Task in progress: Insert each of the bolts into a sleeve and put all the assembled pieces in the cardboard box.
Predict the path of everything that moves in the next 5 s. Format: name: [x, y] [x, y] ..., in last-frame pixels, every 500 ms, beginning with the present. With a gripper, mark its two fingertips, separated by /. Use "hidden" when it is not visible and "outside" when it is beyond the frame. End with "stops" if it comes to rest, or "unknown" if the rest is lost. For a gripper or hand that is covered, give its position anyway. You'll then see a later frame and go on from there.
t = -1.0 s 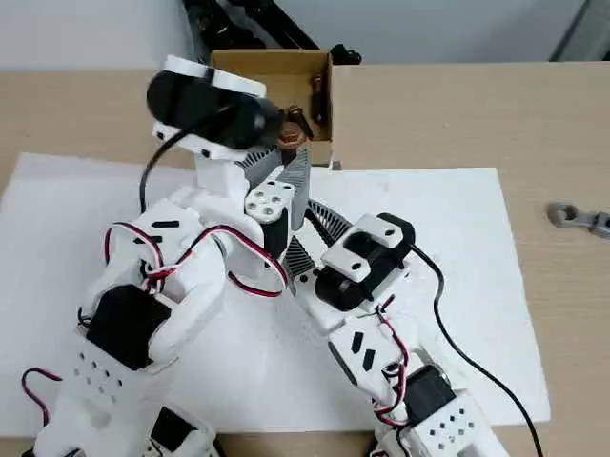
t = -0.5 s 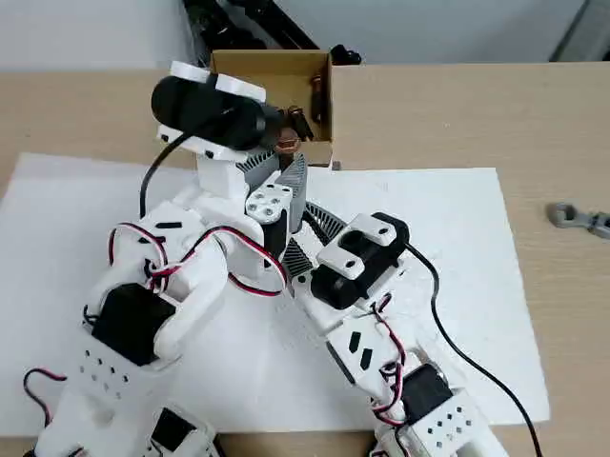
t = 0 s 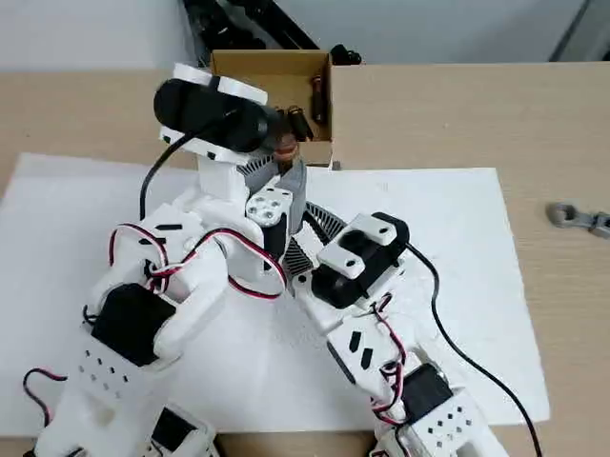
copper-colored hex bolt: [285, 164] [284, 186] hidden [308, 140] hidden hidden [288, 118] stops
black sleeve: hidden hidden hidden [306, 147] hidden hidden hidden [288, 118] stops
bolt with black sleeve: [282, 125] [282, 125] [282, 125] [282, 125] [282, 125] hidden [264, 129] stops
left gripper: [276, 160]/[302, 159] [271, 170]/[309, 169] [229, 161]/[257, 161] [158, 159]/[170, 161] [123, 191]/[135, 191] [110, 224]/[121, 224] [109, 235]/[119, 235] [108, 242]/[117, 242] [107, 251]/[116, 250] [111, 248]/[121, 247] [116, 242]/[126, 241]
right gripper: [281, 217]/[295, 200] [284, 215]/[300, 199] [287, 184]/[307, 171] [286, 133]/[309, 125] [278, 110]/[297, 104] [277, 111]/[295, 105] [277, 121]/[303, 112] [310, 102]/[337, 94] [372, 112]/[393, 106] [407, 172]/[420, 168] [407, 223]/[415, 222]

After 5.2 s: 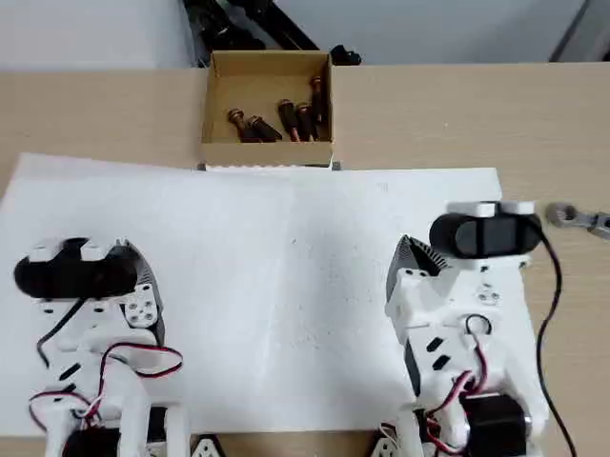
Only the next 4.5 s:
left gripper: [117, 241]/[127, 240] [141, 259]/[151, 259] [135, 273]/[145, 273] [129, 288]/[138, 288] stops
right gripper: [403, 237]/[411, 237] [388, 266]/[396, 264] [385, 287]/[393, 285] [383, 309]/[391, 307] stops

